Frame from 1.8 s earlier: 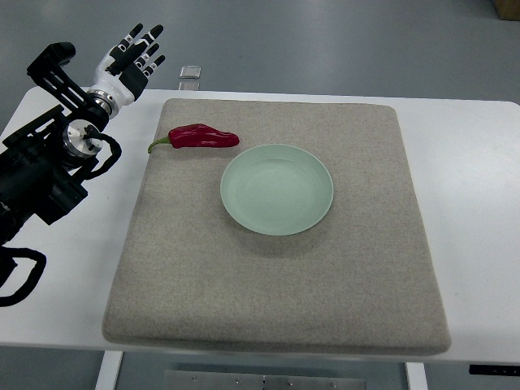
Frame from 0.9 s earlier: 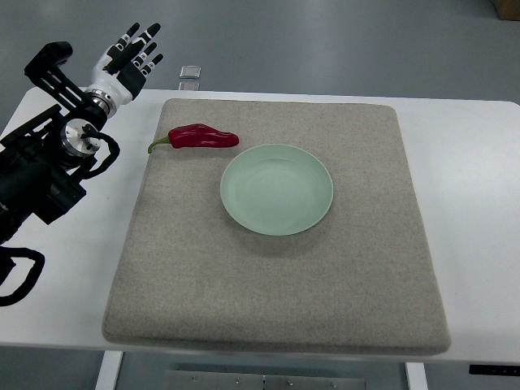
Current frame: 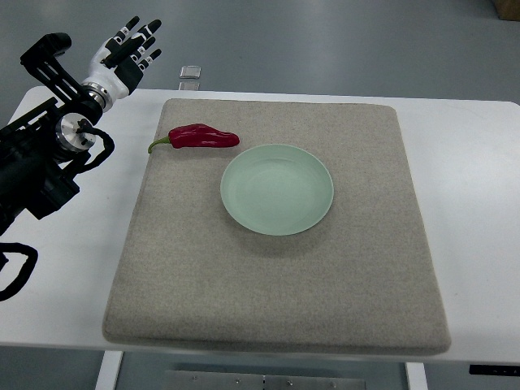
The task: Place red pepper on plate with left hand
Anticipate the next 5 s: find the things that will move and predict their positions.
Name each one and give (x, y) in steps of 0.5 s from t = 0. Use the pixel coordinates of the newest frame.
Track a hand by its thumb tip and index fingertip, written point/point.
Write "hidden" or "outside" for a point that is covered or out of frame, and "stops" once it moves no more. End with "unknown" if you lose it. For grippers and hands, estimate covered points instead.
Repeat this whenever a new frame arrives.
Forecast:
red pepper: (199, 136) (199, 136) (199, 136) (199, 136) (199, 136) (199, 136) (199, 136) (199, 137) (200, 138) (235, 133) (264, 142)
black and white robot hand: (159, 22)/(137, 18) (193, 44)/(169, 18) (226, 94)/(216, 45) (225, 136)/(230, 85) (211, 147)/(232, 97) (215, 153)/(240, 103) (207, 152)/(229, 114) (201, 150)/(219, 124) (204, 145)/(217, 131) (238, 139)/(252, 125) (266, 148)/(281, 134)

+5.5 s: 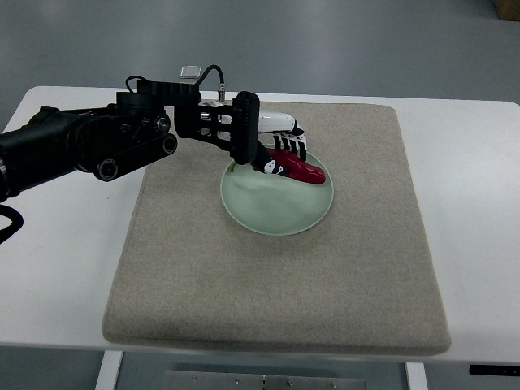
red pepper: (286, 165) (287, 184) stops
black and white robot hand: (288, 172)/(305, 159) (284, 179)/(309, 158) (275, 169)/(301, 146) (239, 137)/(259, 107) (202, 93)/(204, 39) (186, 63)/(179, 20) (175, 37)/(160, 13) (167, 14)/(147, 6) (174, 19)/(156, 11) (183, 27)/(166, 17) (190, 33)/(173, 23)

